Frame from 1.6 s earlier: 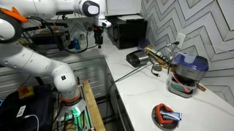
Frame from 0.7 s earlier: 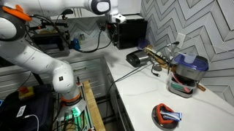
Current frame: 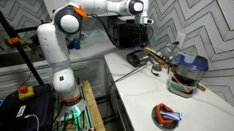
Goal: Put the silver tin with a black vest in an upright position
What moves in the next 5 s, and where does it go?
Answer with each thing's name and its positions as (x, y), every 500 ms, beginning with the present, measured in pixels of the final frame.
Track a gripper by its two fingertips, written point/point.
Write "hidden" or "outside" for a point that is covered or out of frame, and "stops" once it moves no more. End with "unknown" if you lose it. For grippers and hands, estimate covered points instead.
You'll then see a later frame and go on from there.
silver tin with black base: (138, 58) (138, 58) (138, 58) (138, 58) (138, 58) (138, 58) (138, 58) (136, 58) (132, 56) (128, 54) hidden
gripper: (143, 48)/(135, 45) (145, 47)/(137, 46) (149, 51)/(140, 48) (143, 52)/(135, 48) (143, 51)/(135, 48) (146, 51)/(138, 48) (147, 52)/(139, 50) (142, 57)/(135, 52) (134, 58)/(130, 53) (129, 51)/(129, 50) (131, 46)/(131, 45)

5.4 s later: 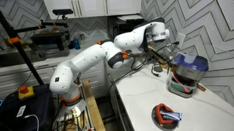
silver tin with black base: hidden hidden (122, 42) (123, 40) (124, 39) (125, 39) (126, 41) (126, 45) (125, 48) (124, 49) (124, 50)
gripper: (127, 43)/(127, 43) (124, 42)/(123, 41) (122, 35)/(122, 35) (120, 31)/(120, 31) (120, 31)/(120, 31) (121, 32)/(120, 32) (120, 34)/(120, 34) (120, 41)/(120, 41) (118, 43)/(118, 42) (117, 43)/(117, 43) (118, 44)/(117, 44)

